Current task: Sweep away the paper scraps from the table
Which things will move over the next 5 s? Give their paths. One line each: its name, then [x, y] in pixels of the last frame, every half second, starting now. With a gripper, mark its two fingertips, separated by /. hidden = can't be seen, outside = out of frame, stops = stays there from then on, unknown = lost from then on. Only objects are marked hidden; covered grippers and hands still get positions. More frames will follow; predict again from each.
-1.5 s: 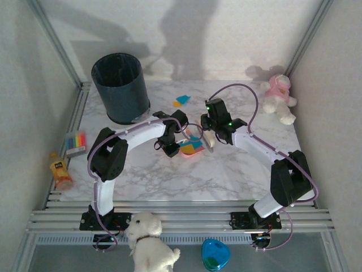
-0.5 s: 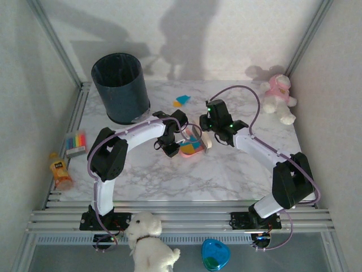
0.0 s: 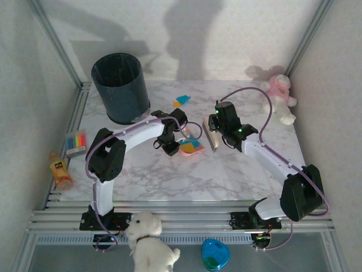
pink dustpan: [188, 144] [187, 127] [187, 110] [174, 87] [157, 70] [143, 62] [137, 59] [133, 57] [130, 56] [126, 55] [123, 55]
wooden hand brush: [212, 133] [216, 136] [220, 138] stops
large blue paper scrap: [191, 141] [192, 124] [193, 106] [178, 81] [156, 63] [141, 57] hidden hidden hidden hidden hidden
large orange paper scrap: [187, 147] [188, 131] [189, 115] [177, 91] [156, 71] [139, 63] [132, 60] [128, 59] [124, 58] hidden hidden
robot's left gripper: [169, 149]/[172, 152] [171, 137]/[174, 140] [171, 125]/[174, 128] [163, 105]/[166, 108] [150, 91]/[153, 92] [138, 83]/[141, 82] [133, 81]/[135, 79] [132, 77]/[134, 75] [132, 73]/[132, 70] stops
robot's right gripper: [213, 118]/[217, 119] [223, 122]/[227, 123] [223, 123]/[227, 124] stops

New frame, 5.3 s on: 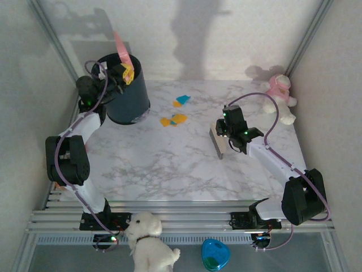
pink dustpan: [123, 55] [119, 52] [121, 54] [125, 52] [142, 54] [160, 74] [167, 98] [167, 120] [164, 137] [161, 141] [159, 143]
wooden hand brush: [218, 139] [218, 139] [218, 139] [218, 139] [220, 140] [221, 140] [223, 139] [222, 132] [219, 119] [210, 106] [203, 97]
robot's left gripper: [133, 72]/[131, 68] [131, 69]/[128, 65] [132, 72]/[130, 68] [132, 71]/[132, 67] [143, 75]/[147, 74] [151, 96]/[155, 97] [156, 118]/[159, 121] [151, 137]/[154, 140] [147, 148]/[150, 151] [145, 152]/[148, 155] [142, 154]/[146, 156]
robot's right gripper: [220, 124]/[225, 124] [220, 124]/[225, 124] [220, 124]/[225, 124] [221, 124]/[225, 125] [222, 125]/[226, 125] [223, 125]/[228, 126] [224, 125]/[229, 125] [224, 120]/[229, 120] [218, 106]/[222, 105] [207, 93]/[211, 92] [200, 81]/[204, 80]

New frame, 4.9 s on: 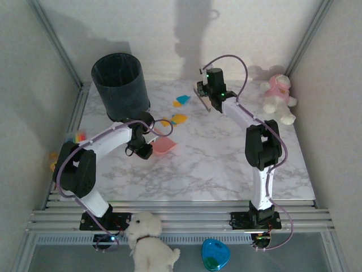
wooden hand brush: [204, 97] [198, 96] [193, 99] [187, 106] [186, 114] [187, 116] [193, 117] [190, 117] [181, 122] [176, 126] [178, 125]
blue paper scrap: [183, 100] [183, 100] [180, 103] [177, 108] [175, 118] [173, 125] [173, 126] [172, 126] [170, 128] [163, 133] [162, 133]
small orange paper scrap: [176, 104] [176, 104] [175, 105] [173, 106] [171, 116] [170, 121] [170, 122] [170, 122] [169, 123] [166, 126] [166, 126]
orange paper scrap: [179, 118] [179, 118] [179, 118] [179, 118] [180, 123] [180, 128] [180, 129] [180, 129] [178, 132] [172, 137] [171, 138]
small blue paper scrap: [173, 121] [173, 121] [173, 121] [173, 121] [175, 127] [179, 133] [180, 134] [180, 134] [178, 136] [174, 141] [173, 143]
robot's right gripper: [201, 84]/[205, 83] [195, 80]/[199, 79] [184, 85]/[187, 83] [178, 97]/[181, 94] [177, 106]/[180, 103] [178, 107]/[181, 105] [186, 102]/[190, 100] [184, 102]/[188, 101] [175, 108]/[178, 106] [170, 112]/[174, 110] [172, 110]/[176, 108]

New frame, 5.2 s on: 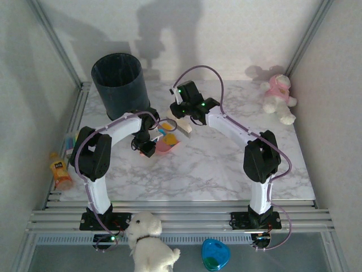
pink dustpan: [162, 142] [164, 143] [166, 144] [169, 146] [173, 150] [178, 154] stops
wooden hand brush: [179, 124] [181, 126] [183, 129] [184, 131] [192, 135] [200, 139] [205, 134] [203, 137] [196, 140] [191, 144] [191, 143]
blue paper scrap: [161, 133] [164, 133] [166, 133] [169, 133] [174, 140] [178, 147] [178, 147] [178, 147] [178, 147] [174, 152] [173, 153]
small orange paper scrap: [166, 126] [168, 128] [169, 129] [171, 130] [180, 136] [188, 142] [188, 142] [188, 142] [187, 143] [184, 146] [183, 147]
orange paper scrap: [171, 139] [173, 140] [175, 142] [178, 143] [182, 148] [187, 153] [187, 154] [187, 154] [187, 154] [182, 156] [181, 157]
orange paper scrap: [166, 126] [167, 128] [169, 129] [170, 130] [176, 136] [181, 142] [181, 142] [181, 142] [181, 142] [180, 144] [180, 145]
small blue paper scrap: [172, 143] [174, 145] [176, 146] [178, 147] [183, 153] [187, 158] [187, 158] [187, 158] [187, 158] [179, 161] [176, 162]
robot's left gripper: [145, 153]/[149, 156] [146, 154]/[150, 156] [146, 154]/[150, 156] [151, 156]/[155, 158] [159, 161]/[162, 165] stops
robot's right gripper: [174, 108]/[178, 106] [171, 99]/[175, 98] [169, 106]/[172, 105] [179, 114]/[183, 113] [193, 123]/[197, 121] [195, 122]/[199, 121] [199, 117]/[204, 116] [197, 122]/[201, 120] [191, 126]/[195, 125] [187, 128]/[191, 127] [190, 127]/[194, 126]

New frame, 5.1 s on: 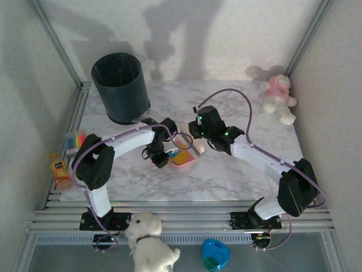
pink dustpan: [178, 155] [178, 155] [178, 155] [178, 154] [178, 154] [178, 154] [178, 154] [178, 152] [178, 142] [177, 115] [170, 93]
wooden hand brush: [192, 143] [199, 142] [197, 142] [196, 143] [195, 144] [191, 147] [192, 146] [199, 142] [213, 144] [218, 146] [219, 146]
blue paper scrap: [173, 153] [173, 153] [173, 153] [173, 153] [173, 152] [173, 152] [173, 152] [173, 151] [174, 139] [173, 113] [165, 93]
small orange paper scrap: [183, 147] [183, 147] [183, 147] [183, 147] [183, 147] [182, 148] [182, 148] [183, 146] [181, 135] [181, 109] [174, 86]
orange paper scrap: [180, 157] [180, 157] [180, 157] [180, 157] [180, 156] [180, 156] [180, 156] [180, 155] [180, 145] [181, 120] [174, 96]
orange paper scrap: [180, 145] [180, 145] [180, 145] [180, 145] [180, 145] [179, 145] [179, 145] [180, 144] [179, 133] [176, 107] [168, 84]
small blue paper scrap: [176, 162] [176, 162] [176, 161] [176, 161] [176, 161] [176, 161] [176, 161] [176, 160] [176, 150] [176, 125] [170, 103]
robot's left gripper: [158, 162]/[161, 165] [158, 162]/[161, 165] [158, 162]/[161, 165] [158, 162]/[160, 165] [158, 162]/[160, 165] [158, 162]/[160, 165] [157, 162]/[160, 165] [158, 161]/[161, 164] [159, 152]/[162, 156] [160, 132]/[164, 134] [161, 111]/[165, 113]
robot's right gripper: [192, 125]/[196, 124] [196, 126]/[201, 125] [191, 128]/[195, 128] [189, 129]/[193, 129] [195, 127]/[200, 127] [190, 130]/[194, 130] [191, 129]/[195, 129] [198, 127]/[203, 127] [212, 126]/[217, 126] [219, 127]/[224, 127] [219, 127]/[224, 127]

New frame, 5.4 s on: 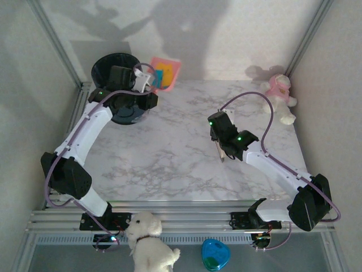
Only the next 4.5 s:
pink dustpan: [163, 76] [148, 64] [138, 58] [137, 57] [135, 55] [130, 54] [125, 51] [124, 51] [136, 45] [154, 50]
blue paper scrap: [157, 78] [144, 66] [136, 60] [135, 60] [132, 59] hidden hidden hidden hidden hidden
small orange paper scrap: [167, 69] [150, 56] [141, 50] hidden hidden hidden hidden hidden hidden hidden
orange paper scrap: [166, 78] [151, 64] [140, 57] [139, 57] hidden [127, 58] hidden hidden hidden hidden
orange paper scrap: [161, 67] [146, 57] [137, 50] hidden hidden hidden hidden hidden hidden hidden
small blue paper scrap: [163, 86] [156, 78] hidden hidden hidden hidden hidden hidden hidden hidden
robot's left gripper: [154, 99]/[158, 100] [143, 87]/[146, 87] [139, 81]/[141, 79] [141, 80]/[142, 78] [138, 74]/[139, 71] [138, 74]/[137, 70] [135, 67]/[133, 63] [135, 66]/[133, 63] [145, 62]/[145, 58] [158, 74]/[160, 72]

